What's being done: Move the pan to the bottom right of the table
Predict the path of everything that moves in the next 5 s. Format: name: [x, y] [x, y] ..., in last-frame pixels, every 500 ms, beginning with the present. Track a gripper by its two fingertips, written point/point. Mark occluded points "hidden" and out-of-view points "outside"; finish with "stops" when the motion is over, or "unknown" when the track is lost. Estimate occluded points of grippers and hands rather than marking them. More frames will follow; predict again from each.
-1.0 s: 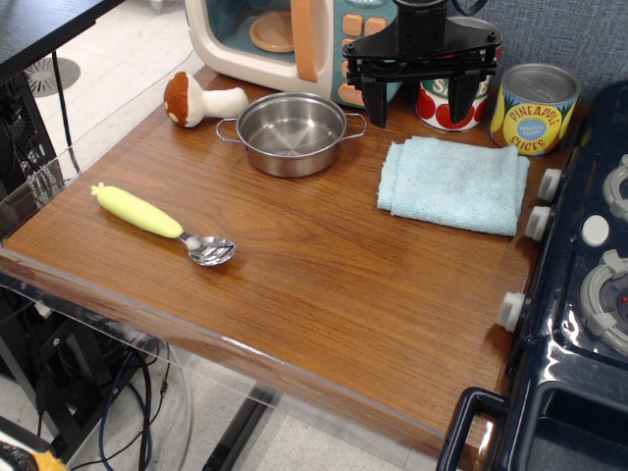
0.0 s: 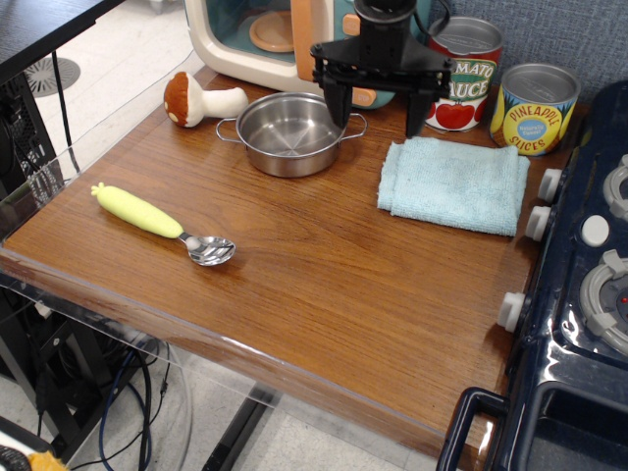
small steel pan: [291, 134] [291, 134] [290, 134] [273, 143] [266, 145] [290, 112] [348, 159] [374, 233] [391, 295] [390, 303] [394, 307]
black robot gripper: [341, 127]/[412, 135] [308, 130]/[370, 137] [303, 149]/[355, 156] [312, 150]/[333, 155] [311, 151]/[325, 157] [337, 113]/[352, 119] [401, 168]/[416, 175] [424, 250]/[441, 264] [439, 324]/[455, 339] [432, 339]/[454, 360] [416, 336]/[466, 377]

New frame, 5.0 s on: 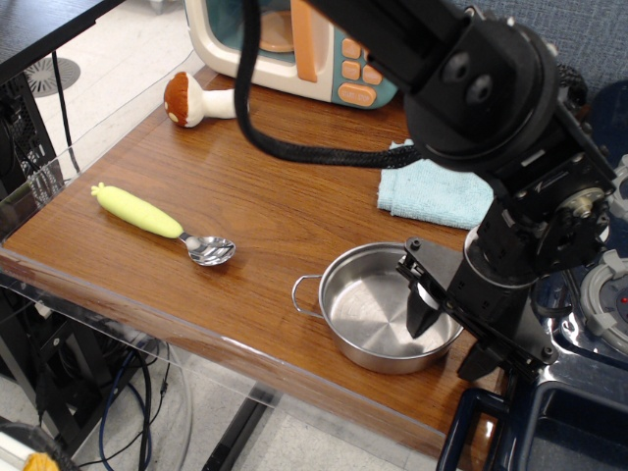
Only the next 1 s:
black robot gripper: [416, 336]/[466, 377] [426, 264]/[505, 311] [427, 235]/[514, 281]

